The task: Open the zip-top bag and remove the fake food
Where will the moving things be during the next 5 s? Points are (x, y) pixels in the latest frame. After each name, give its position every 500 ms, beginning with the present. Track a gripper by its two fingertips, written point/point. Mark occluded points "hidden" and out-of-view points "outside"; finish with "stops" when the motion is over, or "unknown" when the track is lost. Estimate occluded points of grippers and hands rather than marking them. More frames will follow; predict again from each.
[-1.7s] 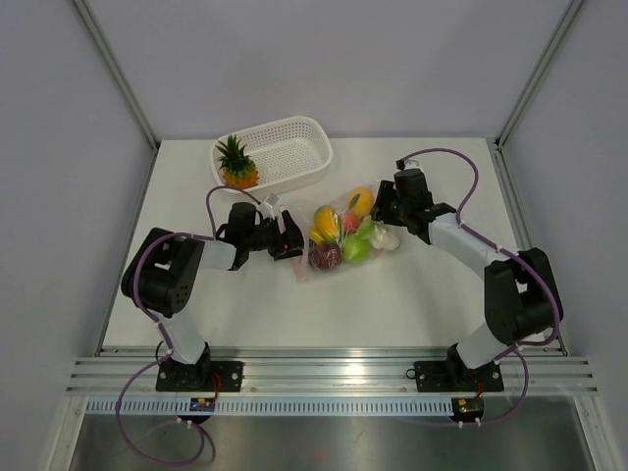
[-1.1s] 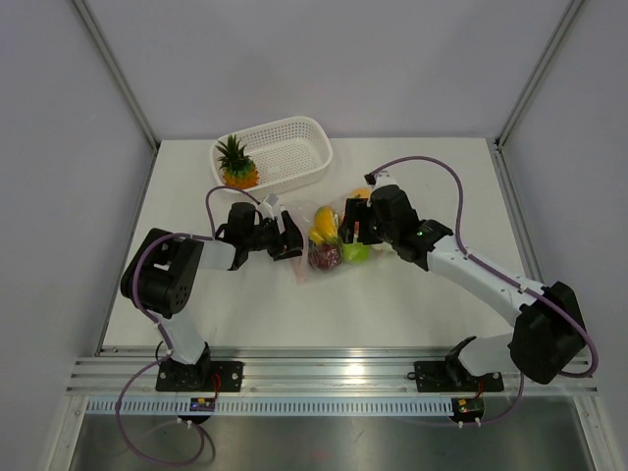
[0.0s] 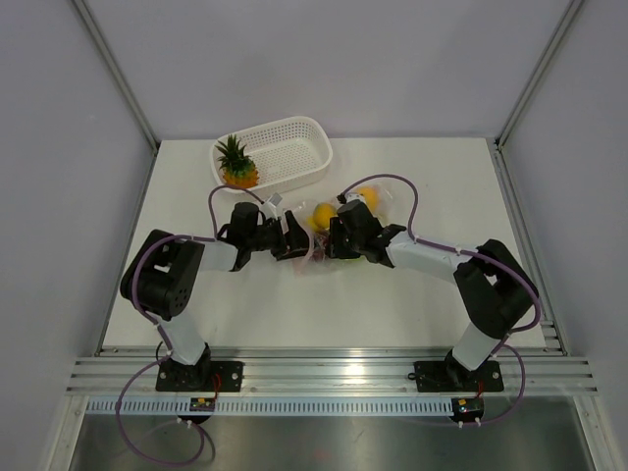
dark red apple: (325, 247) (324, 247) (323, 246) (318, 249) (310, 254) (304, 253) (294, 251) (287, 233) (283, 205) (278, 172) (272, 164)
yellow pear: (316, 225) (315, 224) (315, 224) (310, 227) (303, 232) (302, 233) (304, 235) stops
robot's left gripper: (306, 252)/(319, 245) (301, 254)/(318, 246) (302, 249)/(319, 241) (303, 251)/(321, 243) (307, 251)/(325, 243) (311, 253)/(326, 246) (295, 249)/(309, 240) (286, 237)/(299, 227) (283, 197)/(295, 184) (273, 169)/(287, 155) (263, 163)/(279, 149)
robot's right gripper: (326, 252)/(336, 251) (326, 250)/(335, 250) (332, 240)/(340, 239) (329, 238)/(337, 237) (326, 245)/(332, 244) (330, 245)/(333, 245) (336, 242)/(339, 242) (335, 243)/(337, 243) (330, 245)/(334, 245) (326, 243)/(330, 243) (324, 242)/(329, 243)

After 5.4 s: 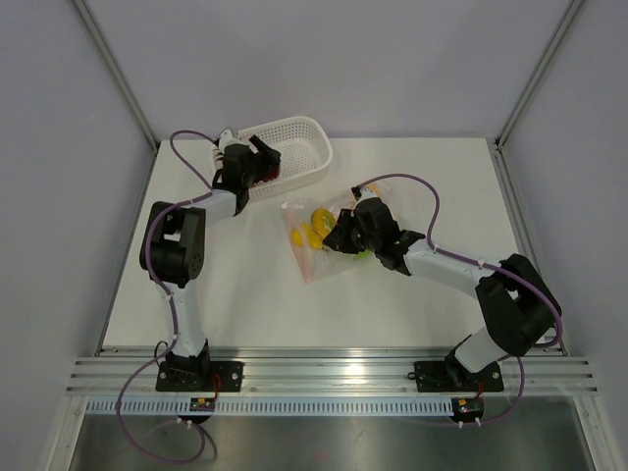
dark red apple: (269, 169) (281, 164) (295, 159) (303, 156) stops
robot's left gripper: (259, 168)/(277, 153) (254, 165)/(276, 149) (250, 201)/(272, 186) (261, 239)/(284, 225) (258, 238)/(281, 225) (267, 245)/(288, 234) (278, 243)/(299, 234) (285, 238)/(307, 229) (292, 239)/(315, 230) stops
robot's right gripper: (324, 241)/(329, 242) (323, 241)/(331, 242) (307, 247)/(327, 244) (302, 250)/(323, 243) (308, 243)/(323, 237) (313, 239)/(317, 237) (312, 240)/(314, 240) (313, 240)/(313, 240) (314, 242)/(314, 242) (315, 241)/(315, 241) (328, 231)/(328, 231)

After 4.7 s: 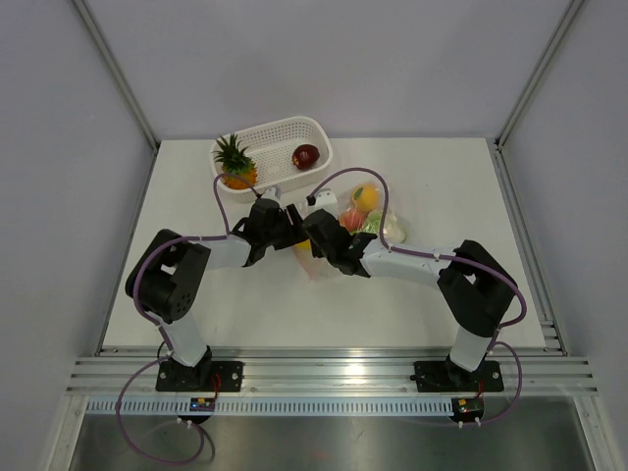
yellow pear: (306, 238) (310, 237) (296, 237) (283, 211) (283, 177) (282, 157) (273, 155) (263, 154) stops
robot's left gripper: (297, 238)/(312, 233) (297, 234)/(312, 229) (281, 234)/(296, 228) (267, 215)/(282, 207) (269, 162)/(285, 152) (263, 156)/(278, 146) (259, 161)/(281, 146) (250, 157)/(275, 141) (242, 172)/(267, 155) (261, 198)/(283, 183) (267, 245)/(286, 233)
robot's right gripper: (318, 239)/(318, 239) (331, 230)/(331, 230) (329, 232)/(329, 232) (327, 235)/(327, 235) (325, 238)/(325, 238) (324, 240)/(324, 240) (321, 239)/(321, 239) stops

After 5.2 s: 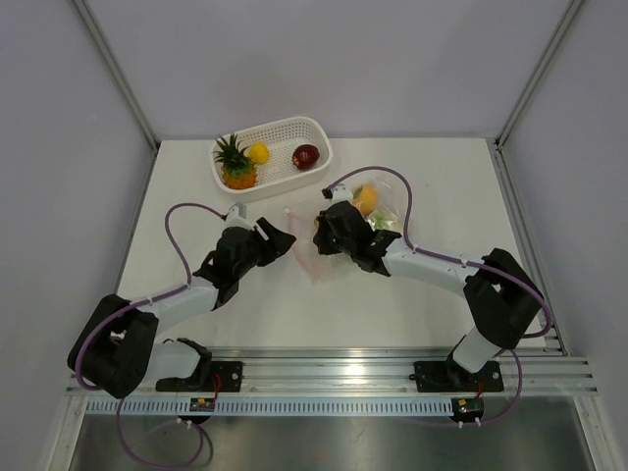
yellow-green mango: (325, 229) (320, 233) (319, 234) hidden hidden hidden hidden (311, 235) (305, 229) (301, 226) (288, 214)
orange with green leaf: (364, 200) (356, 204) (356, 204) (357, 204) (365, 204) (373, 208) (372, 207) (370, 207) (371, 206) (379, 203) (380, 202)
robot's left gripper: (279, 245)/(294, 237) (291, 245)/(304, 238) (295, 245)/(312, 237) (303, 249)/(321, 240) (311, 241)/(330, 233) (321, 237)/(335, 231) (318, 240)/(333, 234) (309, 237)/(324, 232) (300, 232)/(313, 225) (297, 229)/(309, 223) (282, 218)/(295, 210)
robot's right gripper: (315, 239)/(315, 239) (308, 244)/(308, 244) (308, 243)/(308, 243) (308, 241)/(308, 241) (304, 244)/(304, 244) (305, 246)/(305, 246) (312, 243)/(312, 243) (310, 238)/(310, 238) (317, 240)/(317, 240) (334, 232)/(334, 232) (332, 236)/(332, 236)

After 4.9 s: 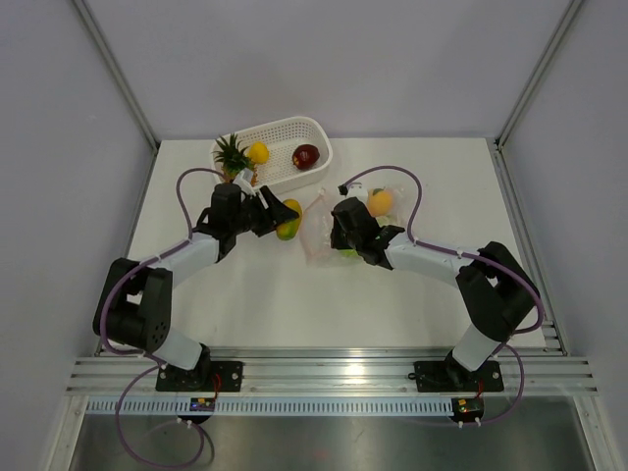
dark red apple: (305, 156) (305, 156) (305, 156) (305, 156) (310, 150) (290, 142) (288, 142) (302, 142) (301, 141) (300, 147) (297, 149)
yellow-green mango: (289, 219) (286, 175) (282, 152) (279, 151) (275, 164) stops
robot's left gripper: (285, 222)/(297, 215) (277, 180)/(291, 172) (273, 155)/(288, 146) (268, 153)/(283, 144) (266, 158)/(287, 146) (267, 187)/(285, 174) (298, 218)/(314, 211) (305, 235)/(317, 229) (314, 239)/(326, 233) (322, 248)/(336, 241) (329, 251)/(343, 244)
robot's right gripper: (333, 235)/(333, 235) (331, 237)/(331, 237) (330, 239)/(330, 239) (328, 238)/(328, 238) (328, 238)/(328, 238) (329, 237)/(329, 237) (328, 235)/(328, 235) (320, 238)/(320, 238) (323, 239)/(323, 239) (326, 237)/(326, 237) (323, 235)/(336, 232)

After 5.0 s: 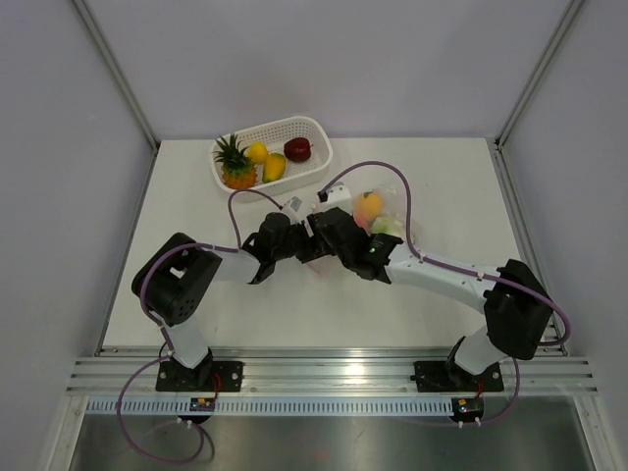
white-green cauliflower: (388, 232) (387, 234) (387, 235) (386, 237) (384, 238) (383, 240) hidden hidden hidden (376, 243) (374, 244)
robot's right gripper: (323, 235)/(336, 232) (357, 216)/(373, 216) (357, 226)/(377, 230) (357, 228)/(373, 234) (351, 237)/(365, 243) (351, 236)/(366, 243) (359, 230)/(375, 236) (359, 244)/(371, 250) (358, 238)/(366, 244) (353, 236)/(360, 241) (353, 235)/(357, 237)

